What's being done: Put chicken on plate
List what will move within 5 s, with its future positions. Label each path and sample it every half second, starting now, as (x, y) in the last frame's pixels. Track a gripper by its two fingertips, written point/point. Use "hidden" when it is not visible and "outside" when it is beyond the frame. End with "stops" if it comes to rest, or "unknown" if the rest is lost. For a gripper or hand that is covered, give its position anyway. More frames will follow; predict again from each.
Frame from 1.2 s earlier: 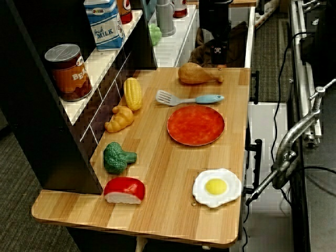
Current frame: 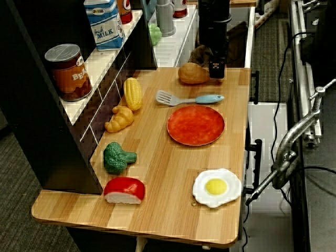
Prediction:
brown toy chicken drumstick: (198, 74) (198, 74) (198, 74) (198, 74) (207, 71) (217, 67) (223, 73) (221, 93) (219, 113) (218, 129) (223, 129)
red plate: (196, 125) (196, 125) (196, 125) (196, 125) (196, 125) (196, 125) (196, 125) (198, 125) (199, 125) (200, 127) (202, 134)
black robot gripper: (217, 78)/(217, 64) (212, 80)/(212, 67) (208, 83)/(208, 70) (207, 84)/(208, 74) (218, 81)/(219, 73) (232, 78)/(232, 70) (239, 84)/(239, 75) (239, 104)/(239, 94) (238, 124)/(238, 113) (239, 141)/(239, 128) (245, 147)/(244, 128)

